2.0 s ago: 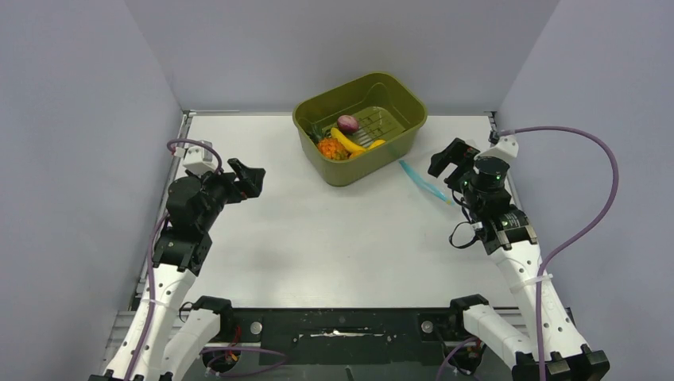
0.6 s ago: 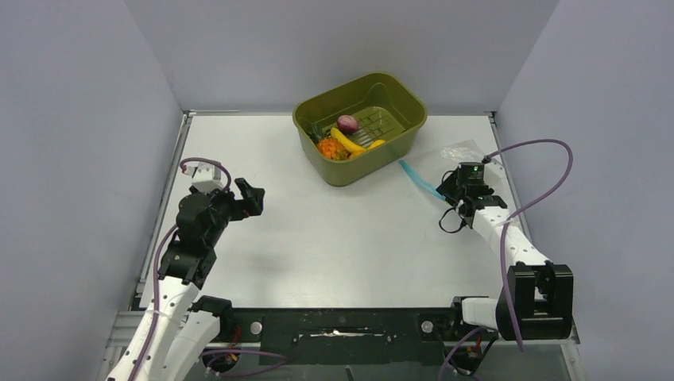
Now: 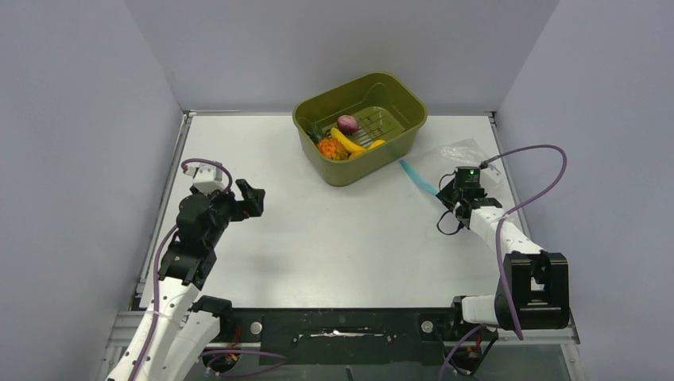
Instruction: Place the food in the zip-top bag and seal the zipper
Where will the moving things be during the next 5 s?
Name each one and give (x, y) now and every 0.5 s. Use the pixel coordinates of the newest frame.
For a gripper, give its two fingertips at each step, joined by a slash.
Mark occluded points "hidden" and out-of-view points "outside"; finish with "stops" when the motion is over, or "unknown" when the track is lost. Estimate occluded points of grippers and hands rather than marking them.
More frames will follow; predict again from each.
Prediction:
clear zip-top bag with blue zipper: (451, 173) (453, 177) (460, 188) (443, 200) (373, 207) (358, 208) (345, 208) (336, 205) (328, 197) (315, 200) (294, 209)
robot's left gripper: (232, 192)/(262, 190) (231, 193)/(261, 191) (238, 196)/(264, 196) (265, 191)/(285, 199) (306, 204)/(318, 222) (314, 216)/(322, 228) (313, 225)/(314, 227) (311, 222)/(312, 225) (299, 199)/(301, 200) (269, 192)/(271, 193) (246, 175)/(249, 175)
robot's right gripper: (443, 196)/(453, 205) (449, 196)/(452, 199) (465, 177)/(469, 180) (435, 182)/(439, 184) (382, 192)/(385, 192) (355, 202)/(357, 201) (348, 202)/(351, 201) (355, 187)/(377, 185) (355, 182)/(380, 178) (354, 172)/(380, 171) (357, 179)/(380, 180)

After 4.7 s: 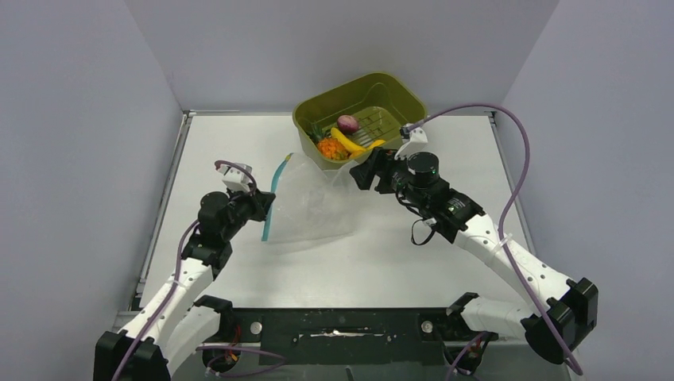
clear zip-top bag with blue zipper: (311, 201) (284, 215) (258, 228) (264, 226) (268, 220) (270, 216) (271, 212) (274, 205) (276, 199) stops
robot's left gripper: (271, 193)/(273, 193) (230, 166)/(232, 166) (279, 219)/(281, 219) (291, 212)/(293, 211) (293, 209)/(294, 209) (292, 204)/(293, 203) stops
robot's right gripper: (351, 171)/(374, 170) (367, 180)/(392, 182) (358, 198)/(379, 199) (349, 204)/(373, 204) (347, 202)/(370, 202) (319, 214)/(330, 214) (298, 229)/(307, 227) (293, 232)/(303, 230) (292, 234)/(300, 233) (300, 229)/(302, 229) (302, 227)/(304, 227)

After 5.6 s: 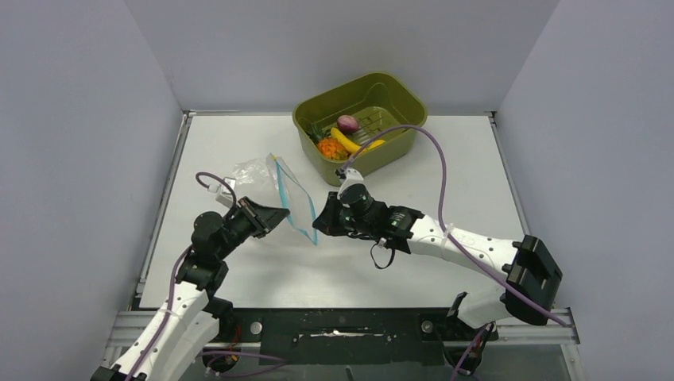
clear zip-top bag with blue zipper: (278, 196) (283, 193) (285, 197) (287, 200) (290, 202) (292, 202) (293, 203) (293, 204) (290, 207) (285, 201) (280, 202)
robot's left gripper: (287, 209)/(288, 209) (289, 207)/(290, 207) (286, 210)/(288, 211) (290, 212)/(292, 213) (293, 213)/(295, 214) (286, 206)/(288, 207) (266, 193)/(273, 194) (284, 204)/(296, 208) (290, 203)/(295, 205) (268, 196)/(270, 196) (266, 206)/(269, 207)
robot's right gripper: (314, 224)/(316, 224) (318, 219)/(323, 220) (341, 176)/(361, 175) (306, 194)/(326, 193) (301, 199)/(321, 198) (316, 202)/(319, 202) (310, 198)/(313, 199) (306, 198)/(308, 199) (304, 200)/(307, 200) (316, 213)/(319, 213) (305, 200)/(318, 201)

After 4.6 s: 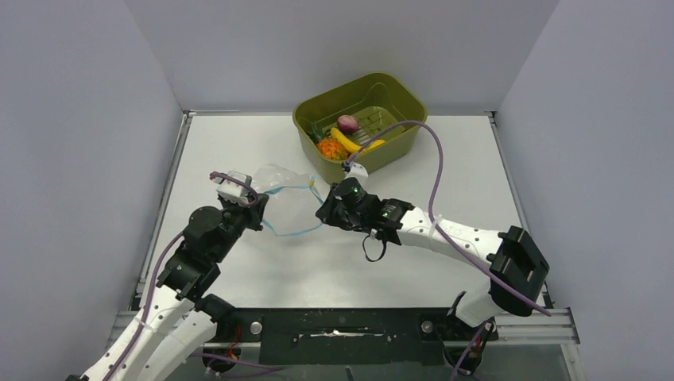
purple onion: (348, 124) (348, 124) hidden (348, 124) (348, 124) hidden hidden (345, 118) (347, 111) (350, 110) (345, 126)
robot's left gripper: (264, 194)/(267, 195) (266, 207)/(269, 208) (267, 207)/(269, 208) (267, 208)/(269, 210) (268, 209)/(270, 210) stops
robot's right gripper: (317, 214)/(320, 215) (303, 195)/(320, 196) (331, 144)/(354, 141) (348, 138)/(370, 130) (348, 125)/(367, 116) (340, 129)/(359, 120) (339, 131)/(357, 123) (339, 128)/(352, 121) (343, 109)/(358, 102) (351, 123)/(366, 116) (337, 144)/(353, 136)

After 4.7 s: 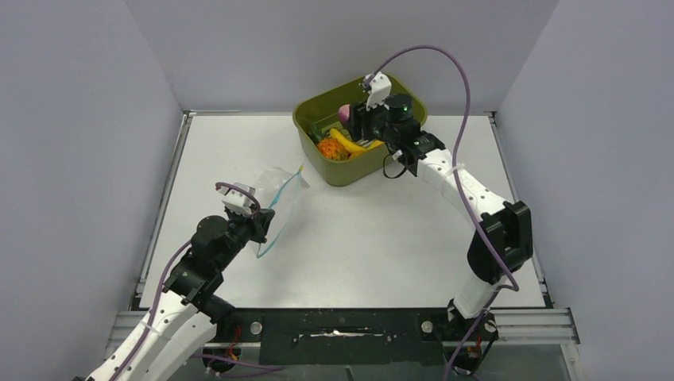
clear zip-top bag with blue zipper: (278, 204) (280, 206) (283, 207) (285, 209) (286, 211) (286, 213) (284, 216) (284, 216) (285, 215) (287, 216) (289, 220)
purple onion: (350, 114) (340, 136) (331, 159) (321, 176) (309, 184) (300, 193) (306, 203) (302, 211) (281, 224) (273, 224) (273, 226)
robot's left gripper: (271, 210)/(273, 211) (275, 211)/(277, 212) (281, 213)/(283, 214) (285, 214)/(286, 214) (285, 214)/(287, 214) (286, 212)/(287, 212) (286, 211)/(288, 211) (286, 211)/(288, 211) (286, 211)/(288, 211) (283, 216)/(285, 217) (286, 223)/(288, 224)
robot's right gripper: (346, 125)/(362, 117) (340, 166)/(355, 160) (335, 176)/(347, 175) (312, 181)/(323, 183) (299, 188)/(310, 189) (301, 200)/(314, 201) (304, 207)/(319, 208) (305, 210)/(322, 209) (305, 209)/(324, 205) (334, 184)/(352, 170) (360, 179)/(372, 157)

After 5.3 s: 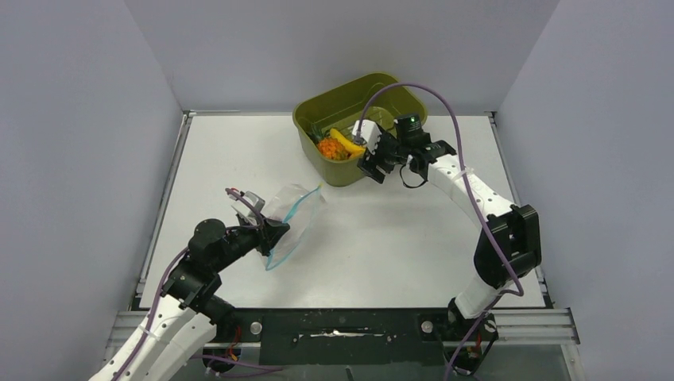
clear zip-top bag with blue zipper: (290, 221) (290, 221) (289, 221) (288, 221) (288, 219) (282, 213) stops
olive green plastic bin: (359, 127) (357, 125) (357, 125) (357, 126) (358, 128) (374, 147) (388, 165) (393, 174) (397, 180) stops
orange toy pineapple: (329, 145) (325, 143) (325, 143) (325, 143) (325, 144) (335, 152) (343, 160) (350, 165) (355, 168) stops
yellow banana: (353, 143) (351, 141) (351, 141) (351, 141) (351, 143) hidden hidden hidden (383, 194) stops
small yellow-orange fruit: (357, 157) (354, 156) (354, 156) (354, 156) (354, 158) hidden hidden hidden (362, 197) stops
robot's left gripper: (287, 224)/(289, 225) (286, 223)/(288, 225) (286, 223)/(287, 224) (285, 223)/(287, 224) (284, 222)/(286, 223) (280, 220)/(282, 221) (265, 214)/(267, 215) stops
robot's right gripper: (363, 172)/(371, 150) (367, 173)/(370, 158) (366, 158)/(369, 136) (366, 162)/(368, 142) (365, 157)/(367, 146) (347, 169)/(351, 160) (354, 190)/(360, 184) (353, 203)/(365, 197) (355, 176)/(379, 177) (371, 152)/(397, 166) (368, 153)/(389, 168)

